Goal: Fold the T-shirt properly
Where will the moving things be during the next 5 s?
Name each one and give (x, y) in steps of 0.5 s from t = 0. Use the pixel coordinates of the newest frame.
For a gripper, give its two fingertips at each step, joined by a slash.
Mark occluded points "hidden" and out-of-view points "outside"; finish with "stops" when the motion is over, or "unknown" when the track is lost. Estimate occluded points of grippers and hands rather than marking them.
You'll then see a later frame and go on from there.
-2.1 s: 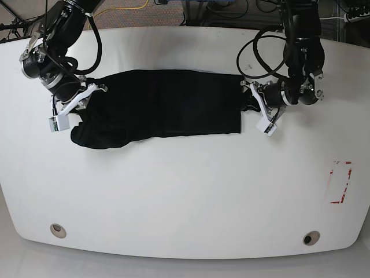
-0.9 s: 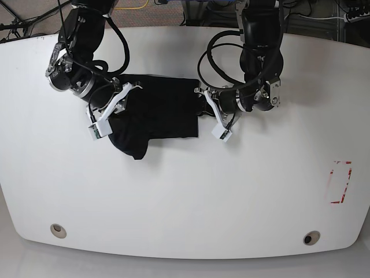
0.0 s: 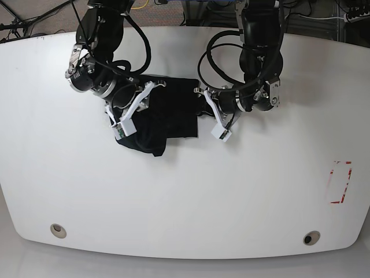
black T-shirt: (157, 112) (165, 114) (166, 112) (166, 112) (166, 112) (166, 111) (166, 109) (175, 105) stops
robot's left gripper: (196, 110)/(195, 110) (196, 110)/(195, 110) (198, 113)/(189, 109) (219, 132)/(208, 127) (276, 157)/(264, 149) (345, 146)/(331, 142) (342, 130)/(329, 127) (336, 128)/(323, 124) (331, 127)/(318, 123) (310, 122)/(296, 116) (265, 124)/(252, 112)
robot's right gripper: (164, 119)/(160, 121) (192, 122)/(171, 129) (178, 126)/(160, 134) (172, 127)/(154, 135) (183, 115)/(166, 125) (178, 108)/(174, 111) (210, 95)/(206, 98) (222, 104)/(219, 107) (195, 121)/(191, 123) (203, 134)/(200, 137) (185, 153)/(180, 156)

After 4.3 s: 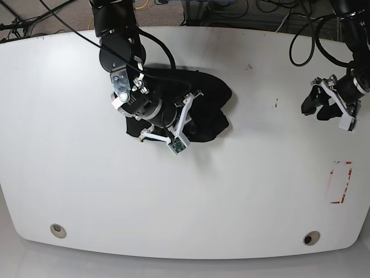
black T-shirt: (176, 105) (176, 105) (176, 105) (176, 105) (178, 106) (181, 107) (182, 111) (184, 114) stops
robot's left gripper: (319, 123)/(305, 118) (286, 123)/(273, 113) (221, 120)/(209, 106) (174, 108)/(169, 102) (181, 86)/(176, 80) (197, 96)/(192, 91) (208, 120)/(203, 115) (211, 138)/(206, 133) (228, 157)/(223, 152) (211, 163)/(192, 151) (187, 149)/(168, 138)
robot's right gripper: (197, 131)/(193, 134) (199, 143)/(195, 145) (153, 152)/(149, 154) (142, 137)/(138, 139) (148, 135)/(144, 137) (150, 127)/(147, 129) (151, 109)/(148, 110) (161, 99)/(157, 101) (158, 113)/(154, 116) (138, 121)/(133, 123) (119, 122)/(115, 123)

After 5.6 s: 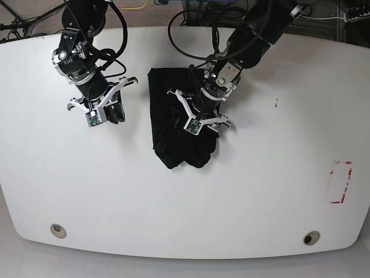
black T-shirt: (184, 116) (194, 118) (273, 115) (330, 110) (354, 101) (363, 97) stops
robot's left gripper: (196, 136)/(179, 127) (208, 139)/(192, 127) (285, 140)/(270, 130) (347, 125)/(333, 115) outside/(358, 113) outside/(369, 131) outside/(363, 164) (329, 175)/(309, 166) (300, 132)/(278, 126) (285, 75)/(265, 70) (280, 31)/(260, 26)
robot's right gripper: (122, 122)/(118, 123) (122, 123)/(117, 124) (122, 121)/(118, 122) (123, 121)/(119, 122) (126, 123)/(122, 124) (127, 121)/(123, 122) (120, 128)/(116, 130) (113, 133)/(108, 135) (111, 101)/(107, 102) (115, 67)/(111, 68) (124, 34)/(120, 34)

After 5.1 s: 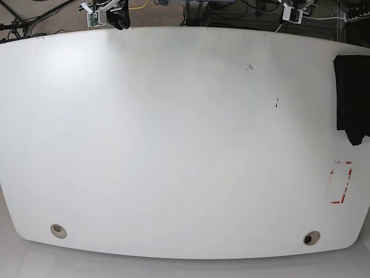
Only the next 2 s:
robot's left gripper: (281, 26)/(262, 20) (283, 1)/outside outside outside (265, 3)/(250, 1)
robot's right gripper: (125, 29)/(121, 30) (128, 2)/(124, 2) outside outside (147, 1)/(144, 1)

